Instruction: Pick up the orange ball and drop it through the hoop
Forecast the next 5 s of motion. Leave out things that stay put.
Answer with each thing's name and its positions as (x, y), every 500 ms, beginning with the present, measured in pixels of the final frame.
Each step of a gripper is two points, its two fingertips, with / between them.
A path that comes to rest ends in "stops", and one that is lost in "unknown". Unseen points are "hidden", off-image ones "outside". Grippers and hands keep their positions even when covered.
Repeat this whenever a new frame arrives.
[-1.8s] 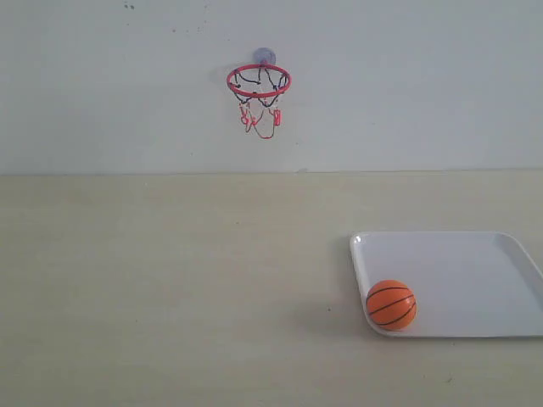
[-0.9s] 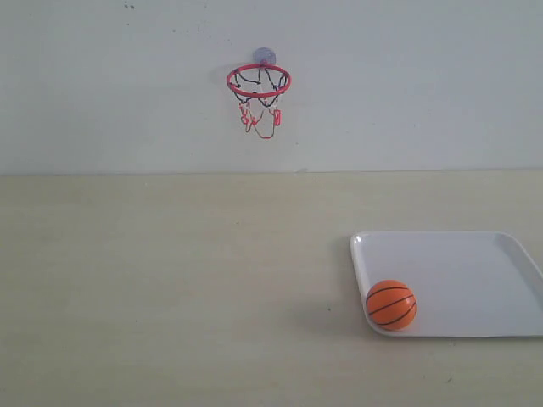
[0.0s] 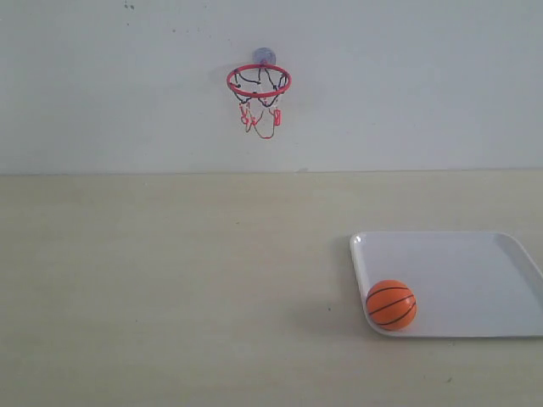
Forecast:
small orange basketball: (391, 304) (391, 304) (391, 304) (391, 304) (391, 304) (391, 304) (391, 304) (391, 304) (389, 306) (381, 239) (347, 166)
robot's right gripper: outside outside outside (453, 215)/(453, 215) (365, 265)/(409, 243) (370, 292)/(416, 273) (360, 308)/(418, 288) (356, 309)/(414, 290) (367, 305)/(404, 295) (363, 243)/(398, 229) (321, 148)/(354, 134)

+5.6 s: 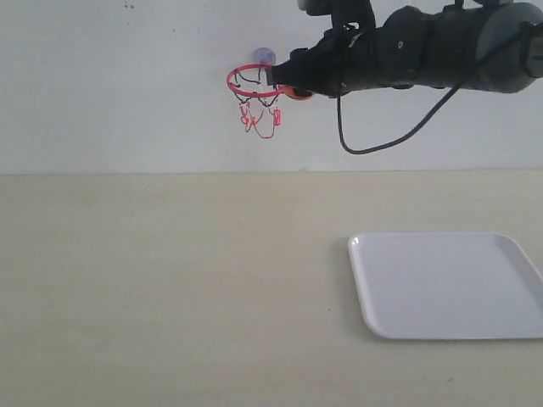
small orange basketball: (299, 81) (308, 60) (302, 51) (285, 49) (266, 66) (241, 157) (154, 176) (81, 176) (31, 175) (0, 186) hidden
robot's right gripper: (285, 78)/(318, 74) (323, 77)/(349, 85) (283, 42)/(305, 54) (268, 38)/(293, 48) (264, 41)/(291, 49) (267, 38)/(301, 51) (290, 54)/(290, 54) (362, 128)/(362, 128) (353, 370)/(353, 370) outside (407, 272)/(407, 272)

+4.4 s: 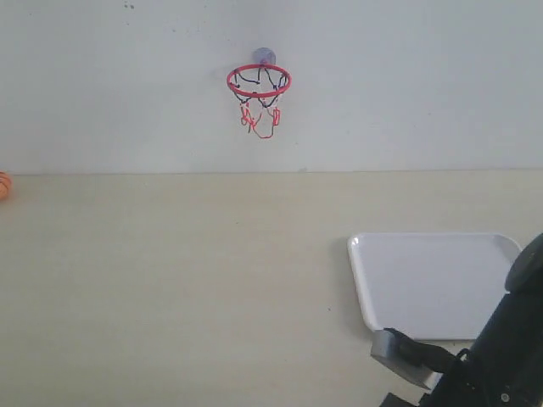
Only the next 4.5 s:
robot's right gripper: outside (382, 359)/(382, 359) outside outside outside outside outside outside stops

